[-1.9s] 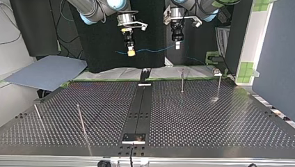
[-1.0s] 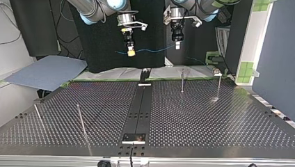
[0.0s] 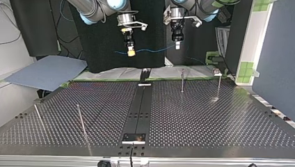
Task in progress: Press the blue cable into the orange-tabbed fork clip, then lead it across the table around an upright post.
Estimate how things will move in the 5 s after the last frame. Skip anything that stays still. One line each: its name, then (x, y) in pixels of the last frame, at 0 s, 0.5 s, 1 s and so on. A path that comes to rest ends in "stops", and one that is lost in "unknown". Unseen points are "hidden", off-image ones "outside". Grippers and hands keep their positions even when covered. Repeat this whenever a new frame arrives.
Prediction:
blue cable: (166, 49) (168, 47) (171, 43) (171, 43) (171, 43) (172, 49) (173, 56) (175, 59) stops
robot's left gripper: (178, 48) (179, 47) (179, 45) (179, 45) (180, 44) (182, 49) (186, 54) (188, 62) (193, 60) (190, 55) (191, 59)
robot's right gripper: (132, 53) (136, 50) (137, 46) (137, 46) (137, 45) (141, 54) (147, 58) (147, 60) (148, 61) (149, 68) (145, 68)

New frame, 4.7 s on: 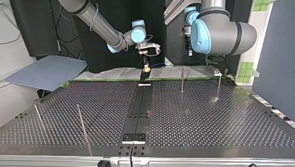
blue cable: (176, 58) (175, 62) (173, 66) (173, 68) (173, 70) (173, 71) (173, 71) (173, 71) (172, 73) (171, 75) (170, 77)
robot's left gripper: (190, 55) (191, 61) (192, 65) (193, 68) (193, 73) (193, 74) (192, 74) (192, 77) (193, 80) (193, 84) (193, 83)
robot's right gripper: (148, 68) (144, 69) (143, 71) (143, 73) (143, 74) (144, 74) (144, 72) (143, 74) (140, 80) (136, 85) (136, 84)

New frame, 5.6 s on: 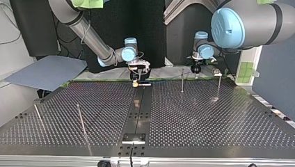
blue cable: (170, 78) (171, 79) (173, 78) (173, 78) (173, 78) (173, 78) (173, 78) (173, 78) (174, 77) stops
robot's left gripper: (195, 76) (192, 71) (188, 63) (183, 63) (185, 67) (186, 64) (189, 64) (188, 64) (181, 67) (174, 68) (175, 71)

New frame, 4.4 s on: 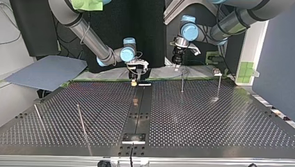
blue cable: (175, 77) (176, 77) (176, 77) (177, 77) (177, 77) (177, 77) (177, 78) (176, 78) (174, 79) (171, 79) (168, 82)
robot's left gripper: (175, 68) (174, 71) (176, 74) (175, 76) (176, 80) (176, 81) (178, 80) (175, 81) (172, 83) (163, 82) (165, 87)
robot's right gripper: (135, 82) (135, 82) (135, 82) (135, 82) (135, 82) (135, 82) (135, 82) (135, 82) (134, 84) (133, 89) (131, 93)

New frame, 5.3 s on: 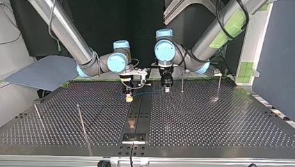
blue cable: (168, 87) (165, 96) (160, 111) (149, 116) (128, 116) (124, 111) (124, 113) (120, 118) (118, 128) (117, 131) (118, 121)
robot's left gripper: (167, 91) (170, 101) (171, 114) (159, 119) (145, 115) (133, 110) (127, 119) (118, 119) (101, 139) (103, 139) (107, 128)
robot's right gripper: (130, 97) (124, 106) (115, 119) (88, 129) (51, 137) (51, 131) (50, 124) (43, 122) (37, 120) (33, 120) (40, 115)

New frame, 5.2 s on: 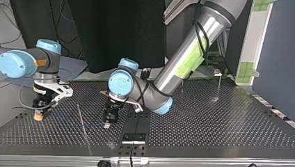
blue cable: (119, 119) (121, 116) (122, 115) (123, 114) (123, 113) (120, 115) (118, 116) (116, 117) stops
robot's left gripper: (106, 127) (107, 123) (111, 120) (112, 121) (113, 120) (113, 120) (114, 120) (115, 120) (113, 118) stops
robot's right gripper: (42, 114) (49, 112) (62, 108) (74, 96) (75, 87) (75, 80) (74, 75) (77, 68) (77, 69) (74, 68) (76, 66)

